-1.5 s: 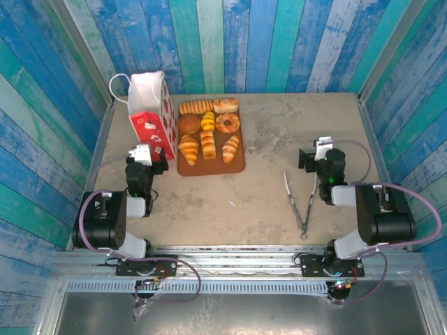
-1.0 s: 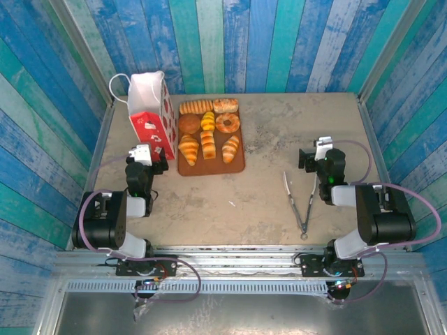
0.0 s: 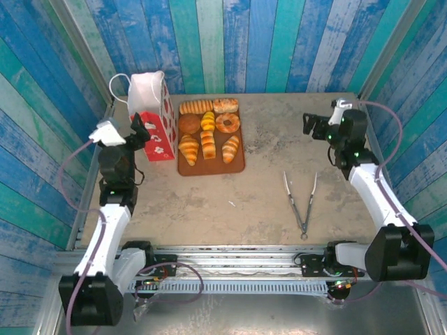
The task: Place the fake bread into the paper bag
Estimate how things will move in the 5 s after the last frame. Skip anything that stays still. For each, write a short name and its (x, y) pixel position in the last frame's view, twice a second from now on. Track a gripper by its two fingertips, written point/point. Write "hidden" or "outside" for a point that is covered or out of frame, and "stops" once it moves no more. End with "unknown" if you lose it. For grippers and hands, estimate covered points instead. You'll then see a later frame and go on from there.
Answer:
brown tray: (210, 138) (210, 138) (210, 138) (210, 138) (211, 138) (212, 139) (232, 148) (237, 151) stops
rectangular striped bread: (208, 144) (208, 144) (208, 144) (208, 144) (209, 145) (210, 145) (229, 156) (235, 159) stops
slim pale croissant: (230, 149) (230, 149) (230, 149) (230, 149) (231, 149) (232, 150) (252, 161) (257, 164) stops
large golden croissant: (189, 149) (189, 149) (189, 149) (189, 149) (190, 150) (191, 150) (209, 159) (214, 162) stops
long ridged bread: (196, 107) (196, 107) (196, 107) (196, 107) (197, 107) (198, 107) (217, 116) (222, 118) stops
speckled bread loaf: (226, 105) (226, 105) (226, 105) (226, 105) (227, 106) (228, 106) (247, 115) (253, 118) (256, 119) stops
round brown bun: (189, 124) (189, 124) (189, 124) (189, 124) (190, 124) (191, 124) (210, 133) (215, 135) stops
small yellow striped roll: (208, 122) (208, 122) (208, 122) (208, 122) (209, 122) (210, 123) (229, 133) (235, 135) stops
ring-shaped bread: (228, 123) (228, 123) (228, 123) (228, 123) (228, 123) (229, 124) (249, 134) (255, 137) (257, 137) stops
robot's left gripper: (114, 125)/(137, 115) (125, 152)/(146, 142) (130, 156)/(150, 146) (131, 156)/(152, 146) (131, 156)/(152, 146) (131, 157)/(152, 147) (128, 152)/(150, 142) (128, 150)/(150, 140) (125, 109)/(151, 104) (140, 98)/(166, 93) (151, 103)/(167, 101)
robot's right gripper: (305, 116)/(329, 119) (258, 134)/(276, 139) (246, 133)/(256, 136) (242, 132)/(247, 133) (241, 134)/(244, 135) (244, 136)/(244, 136) (263, 147)/(264, 147) (271, 152)/(276, 152) (274, 119)/(294, 123) (293, 122)/(315, 130) (295, 122)/(316, 131)

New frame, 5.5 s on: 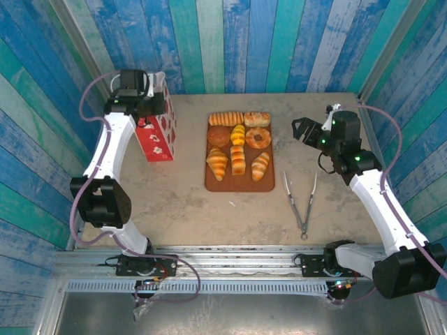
red and white paper bag: (152, 117) (160, 125) (167, 133) stops
tongs with white tips: (302, 204) (302, 204) (302, 204) (302, 204) (302, 204) (302, 204) (302, 204) (302, 204) (300, 201) (301, 194) (303, 185)
robot's left gripper: (160, 104)/(161, 104) (163, 114)/(163, 114) (174, 123)/(174, 123) (175, 121)/(192, 121) (144, 115)/(172, 118) (128, 129)/(157, 130) (121, 128)/(151, 125) (123, 126)/(153, 123) stops
robot's right gripper: (294, 122)/(316, 132) (296, 124)/(318, 133) (298, 128)/(320, 136) (303, 146)/(327, 154) (297, 183)/(322, 192) (290, 203)/(316, 210) (288, 208)/(312, 216) (291, 208)/(311, 214) (287, 205)/(306, 211) (287, 202)/(305, 207) (292, 198)/(302, 201)

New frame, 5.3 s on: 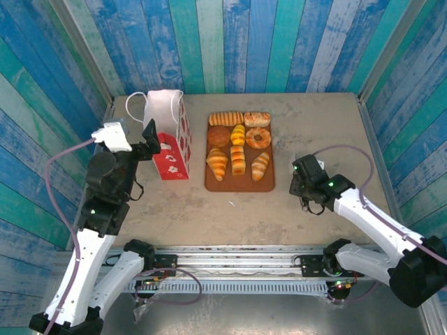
tongs with white tips: (304, 180) (300, 158) (286, 156) (271, 154) (265, 160) (260, 167) (255, 169) (253, 169) (257, 161) (238, 122) (180, 107)
rectangular striped bread: (238, 160) (238, 160) (238, 160) (238, 160) (238, 160) (238, 160) (238, 160) (238, 159) (243, 145) (217, 88) (150, 73)
robot's left gripper: (123, 124)/(153, 121) (132, 109)/(161, 107) (112, 90)/(139, 85) (113, 108)/(130, 99) (127, 120)/(140, 110) (135, 119)/(138, 115) stops
robot's right gripper: (294, 184)/(305, 187) (293, 158)/(305, 161) (283, 150)/(295, 152) (266, 162)/(276, 163) (257, 171)/(268, 172) (254, 174)/(267, 175) (251, 177)/(264, 178) (245, 177)/(257, 177) (255, 170)/(259, 170) (243, 133)/(248, 132) (183, 119)/(187, 116)

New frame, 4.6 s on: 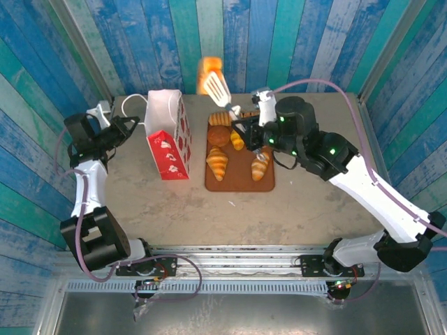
tongs with white tips: (233, 113) (179, 110) (177, 123) (177, 130) (176, 132) (175, 132) (174, 132) (173, 131) (175, 117) (223, 125) (258, 154)
rectangular striped bread: (210, 75) (151, 76) (153, 95) (156, 106) (157, 109) (157, 112) hidden hidden hidden hidden hidden
robot's left gripper: (138, 119)/(138, 119) (137, 118)/(137, 118) (136, 118)/(136, 118) (136, 118)/(136, 118) (136, 118)/(136, 118) (136, 118)/(137, 118) (136, 118)/(136, 118) (136, 118)/(137, 117) (131, 117)/(138, 109) (127, 122)/(144, 116) (143, 159)/(159, 152)
robot's right gripper: (233, 124)/(237, 122) (176, 125)/(180, 122) (175, 134)/(179, 132) (179, 140)/(184, 138) (177, 140)/(181, 138) (176, 142)/(182, 140) (172, 142)/(184, 139) (171, 140)/(183, 137) (173, 128)/(185, 124) (219, 121)/(232, 117) (254, 167)/(267, 165)

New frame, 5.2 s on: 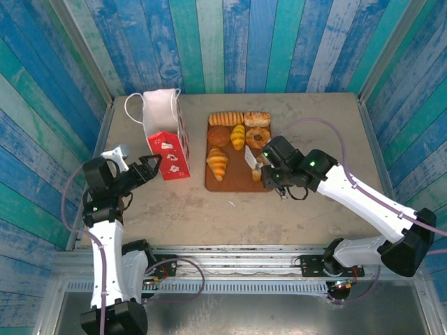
tongs with white tips: (269, 171) (277, 176) (271, 176) (268, 177) (268, 174) (270, 156) (241, 124) (193, 110) (175, 115) (179, 128) (187, 130)
slim pale croissant: (260, 166) (260, 166) (260, 166) (260, 166) (261, 160) (258, 134) (219, 91) (165, 77) (146, 86) (155, 104) (168, 108)
robot's left gripper: (146, 165)/(161, 156) (144, 163)/(159, 154) (143, 162)/(158, 154) (143, 162)/(158, 153) (131, 148)/(149, 138) (104, 118)/(122, 106) (113, 109)/(127, 99) (120, 107)/(130, 100) (128, 104)/(131, 102) (126, 108)/(126, 108) (123, 108)/(123, 108)
robot's right gripper: (262, 178)/(275, 176) (272, 184)/(285, 184) (266, 183)/(279, 183) (264, 185)/(276, 184) (267, 183)/(273, 183) (270, 168)/(276, 167) (244, 134)/(249, 132) (197, 122)/(202, 120) (176, 125)/(180, 123) (178, 137)/(182, 135) (188, 139)/(193, 137)

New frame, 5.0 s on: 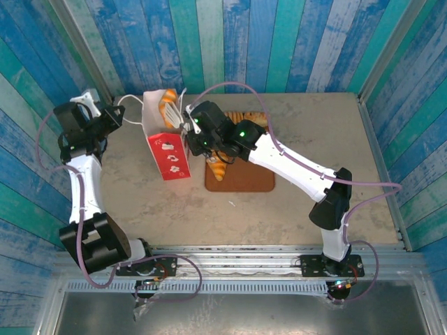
tongs with white tips: (187, 130) (189, 131) (189, 131) (188, 130) (187, 123) (209, 101) (238, 131) (245, 168) (240, 187) (234, 185) (228, 184)
robot's left gripper: (123, 108)/(123, 108) (123, 108)/(123, 108) (123, 108)/(123, 108) (123, 109)/(124, 109) (124, 109)/(128, 106) (113, 106)/(125, 98) (116, 126)/(132, 116) (134, 157)/(147, 145) stops
robot's right gripper: (188, 139)/(192, 137) (189, 140)/(198, 136) (188, 141)/(199, 135) (187, 141)/(199, 135) (180, 133)/(192, 127) (198, 110)/(211, 104) (242, 138)/(255, 135) (243, 177)/(255, 176) (237, 196)/(249, 194) (231, 193)/(243, 190) (225, 192)/(238, 188)

